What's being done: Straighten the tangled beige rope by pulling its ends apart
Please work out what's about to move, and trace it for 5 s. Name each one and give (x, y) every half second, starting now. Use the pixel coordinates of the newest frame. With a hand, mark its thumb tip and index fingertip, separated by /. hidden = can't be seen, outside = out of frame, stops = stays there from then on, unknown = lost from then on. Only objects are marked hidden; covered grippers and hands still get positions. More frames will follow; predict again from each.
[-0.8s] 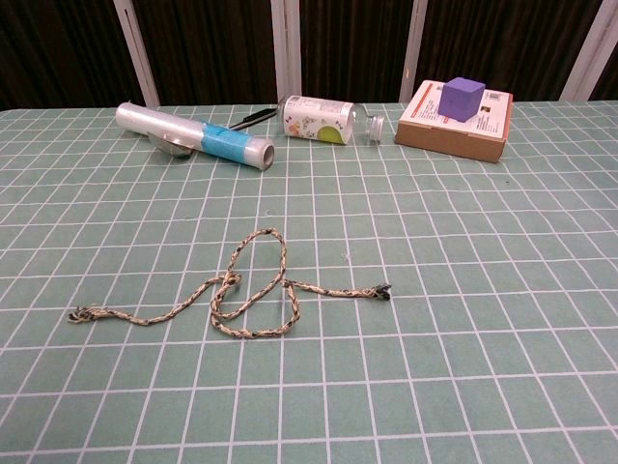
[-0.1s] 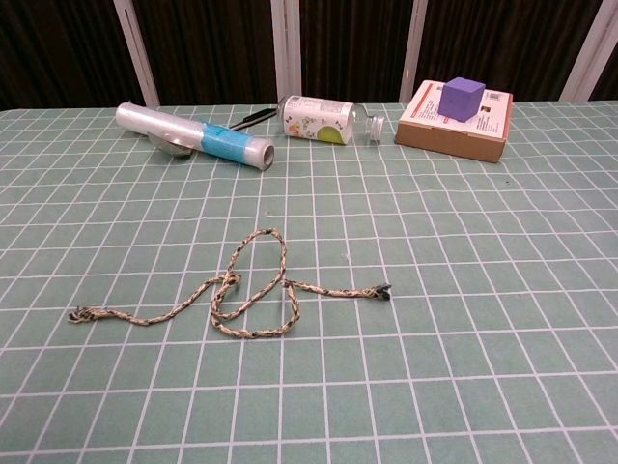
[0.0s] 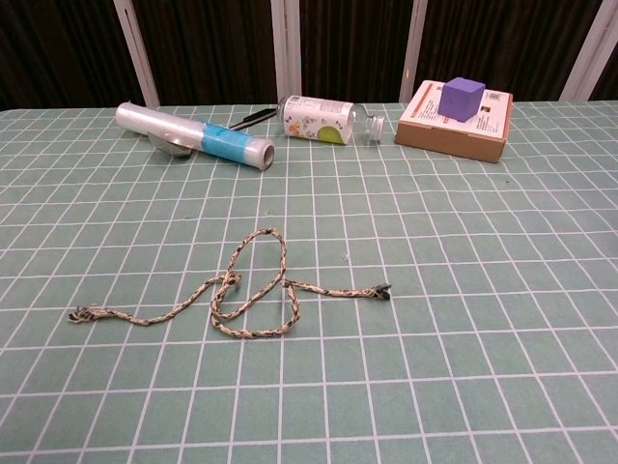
beige braided rope: (241, 292) (241, 292) (241, 292) (241, 292) (241, 292) (241, 292) (242, 292) (247, 291) (249, 290) (254, 289) (256, 289)
right robot hand: outside (607, 257)/(577, 193) (454, 274)/(445, 239) (409, 292)/(406, 266) (372, 307)/(373, 288) (364, 303)/(366, 288) (364, 298)/(369, 289) (383, 284)/(390, 276) (390, 280)/(396, 273) (404, 272)/(410, 265) (411, 269)/(417, 261)
left robot hand: outside outside outside outside outside outside outside outside (22, 242)/(46, 204) (100, 285)/(110, 264) (112, 306)/(118, 293)

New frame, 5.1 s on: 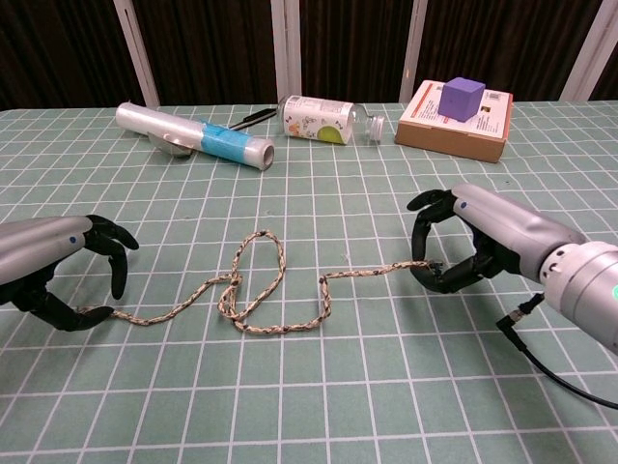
beige braided rope: (257, 289) (259, 288) (260, 287) (260, 279) (268, 253) (305, 243) (308, 200) (309, 224) (315, 244) (323, 260) (329, 271)
right robot hand: (412, 269)/(418, 261) (416, 267)/(422, 259) (419, 265)/(425, 258) (438, 249)/(444, 242) (517, 196)/(524, 189) (605, 162)/(613, 155) outside outside outside outside outside
left robot hand: (111, 309)/(117, 297) (122, 325)/(129, 311) (126, 318)/(129, 311) (105, 290)/(108, 284) (51, 211)/(53, 204) outside outside outside outside (4, 257)/(7, 249) (11, 262)/(17, 249)

